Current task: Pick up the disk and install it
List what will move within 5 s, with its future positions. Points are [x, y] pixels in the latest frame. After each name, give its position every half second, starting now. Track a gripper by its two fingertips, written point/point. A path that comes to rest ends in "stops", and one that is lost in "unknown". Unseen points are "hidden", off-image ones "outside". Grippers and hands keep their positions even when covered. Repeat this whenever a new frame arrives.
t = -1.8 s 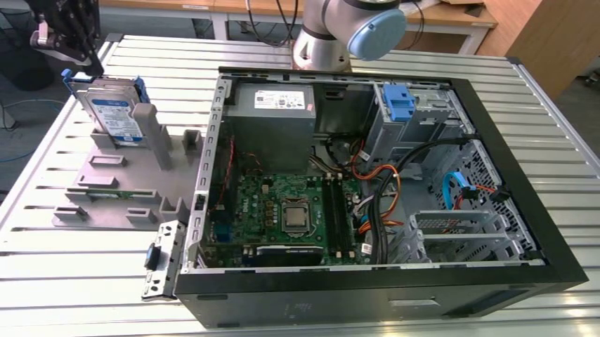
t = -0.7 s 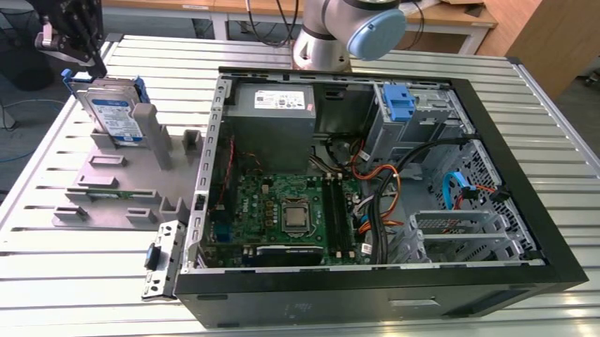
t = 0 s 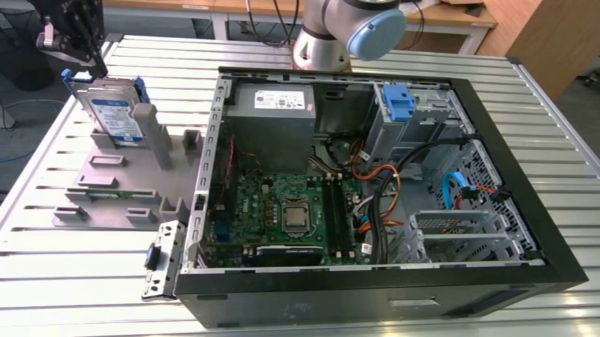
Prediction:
black robot gripper: [101, 78]/[104, 74] [102, 78]/[105, 74] [103, 78]/[105, 74] [103, 78]/[106, 74] [103, 78]/[106, 74] [103, 78]/[106, 74] [101, 79]/[106, 72] [98, 82]/[107, 68] [95, 85]/[108, 65] [93, 88]/[109, 62] [95, 91]/[110, 66]

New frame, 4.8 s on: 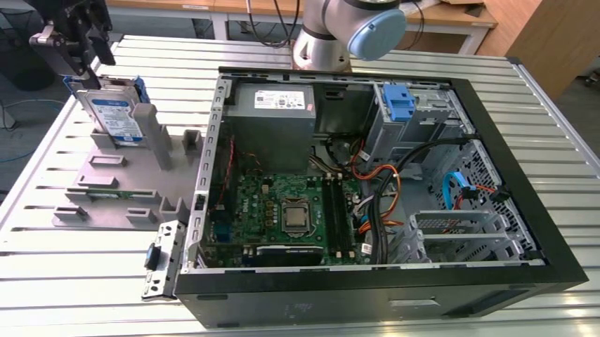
black robot gripper: [94, 89]/[110, 65] [96, 94]/[112, 69] [99, 99]/[114, 74] [101, 103]/[115, 79] [102, 104]/[116, 79] [102, 104]/[116, 80] [102, 105]/[116, 80] [103, 104]/[116, 82] [104, 103]/[114, 83] stops

